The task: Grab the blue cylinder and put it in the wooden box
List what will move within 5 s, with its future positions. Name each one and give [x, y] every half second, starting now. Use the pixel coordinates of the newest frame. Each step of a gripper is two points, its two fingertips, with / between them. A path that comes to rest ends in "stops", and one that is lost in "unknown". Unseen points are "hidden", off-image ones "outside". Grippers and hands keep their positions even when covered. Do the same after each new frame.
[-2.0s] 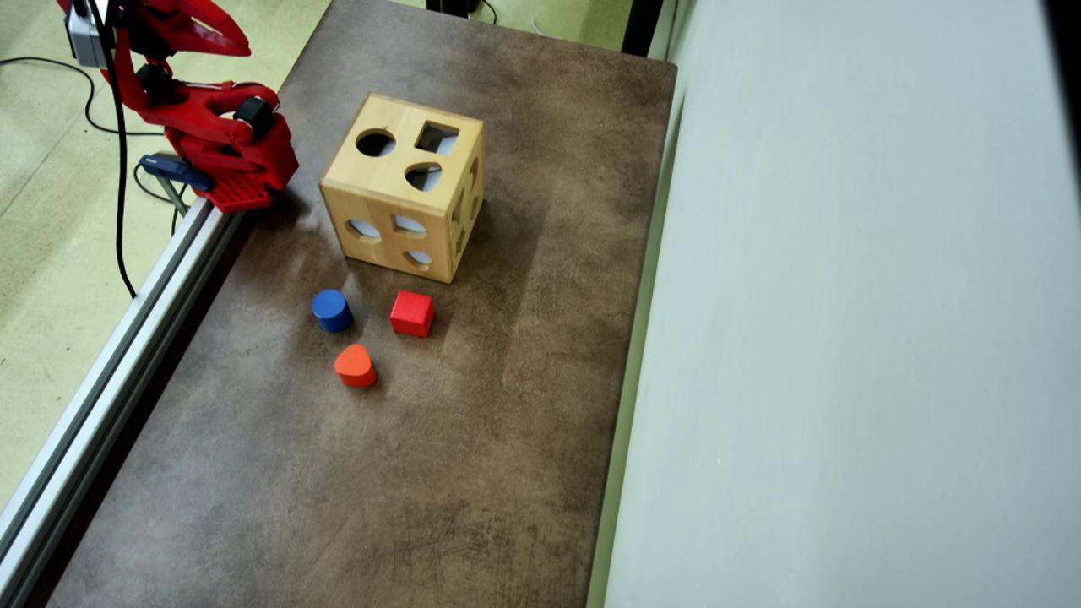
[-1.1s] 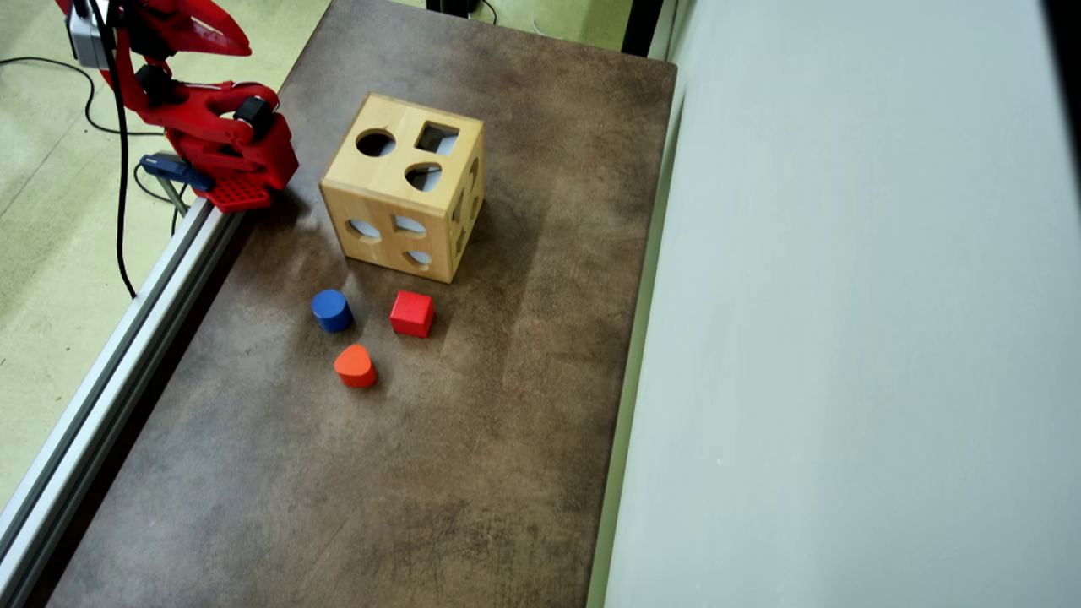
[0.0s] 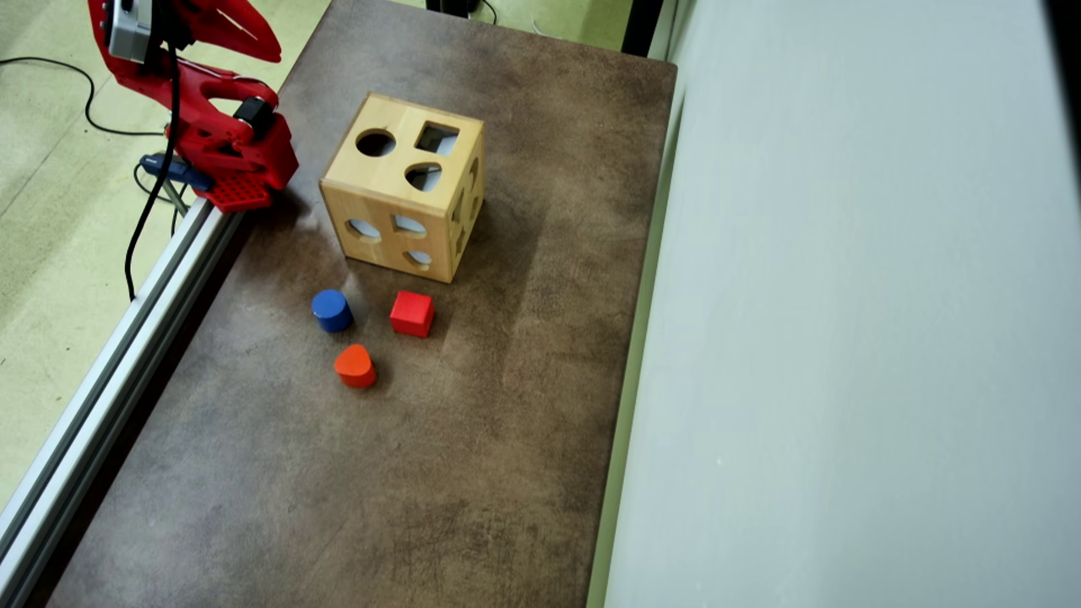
gripper: [288, 68]/[289, 67] [284, 127]/[284, 127] [264, 180]/[265, 181] [277, 217]/[278, 217] [297, 258]/[298, 259] [304, 274]/[305, 275] [302, 277]/[326, 287] [303, 278]/[333, 292] [309, 290]/[338, 306] [313, 299]/[342, 315] [313, 299]/[333, 310]

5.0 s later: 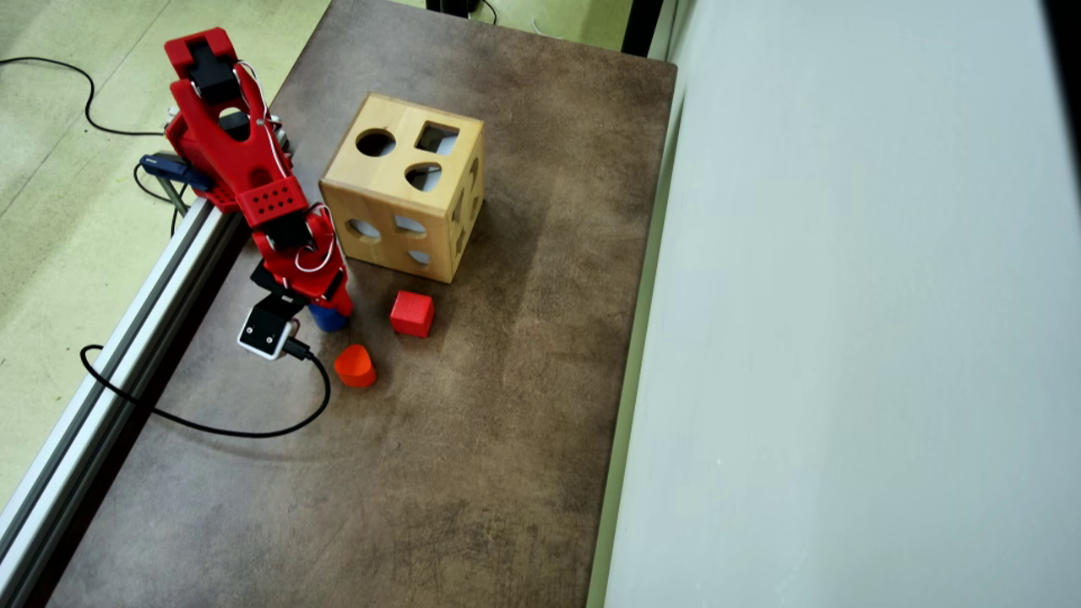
blue cylinder: [329, 311] [333, 321] [318, 287] [304, 239] [315, 199] [341, 165] [366, 130] [367, 120] [360, 115] [358, 117] [360, 130]
gripper: [313, 299]/[333, 310] [318, 310]/[337, 320] [304, 281]/[324, 291] [281, 230]/[298, 238] [327, 191]/[345, 192] [360, 141]/[380, 139] [360, 124]/[382, 119] [358, 124]/[380, 120] [345, 114]/[368, 111] [345, 116]/[367, 113] [345, 127]/[368, 126]

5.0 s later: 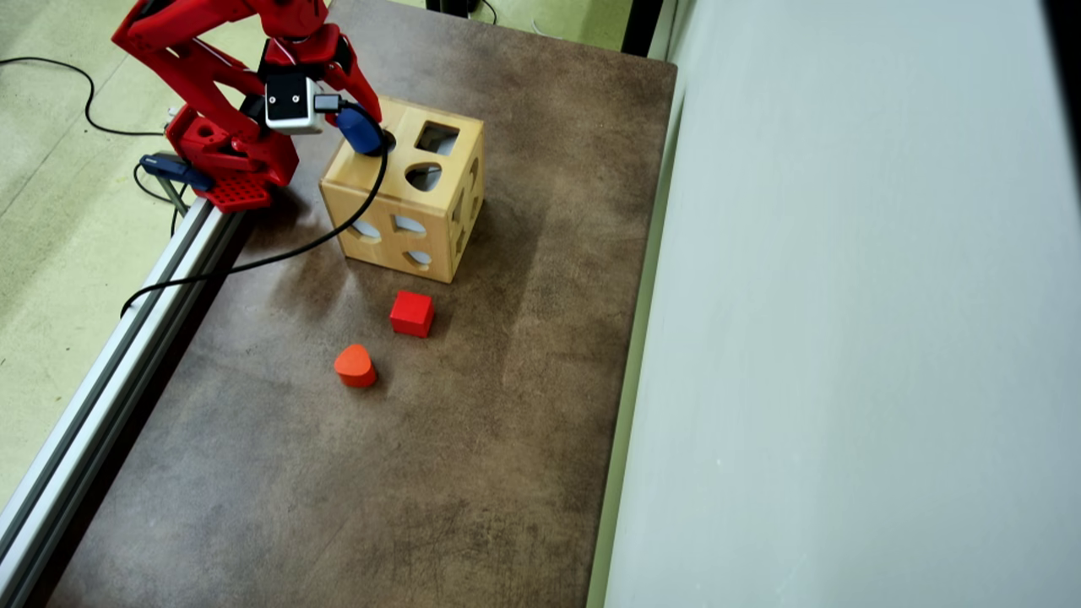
gripper: [345, 127]/[368, 126] [347, 130]/[370, 130] [347, 130]/[370, 130] [353, 124]/[376, 123] [353, 124]/[391, 121] [353, 124]/[391, 121] [333, 92]/[363, 74] [279, 58]/[284, 23] [271, 71]/[275, 39] [268, 70]/[268, 69] [268, 71]/[268, 69]

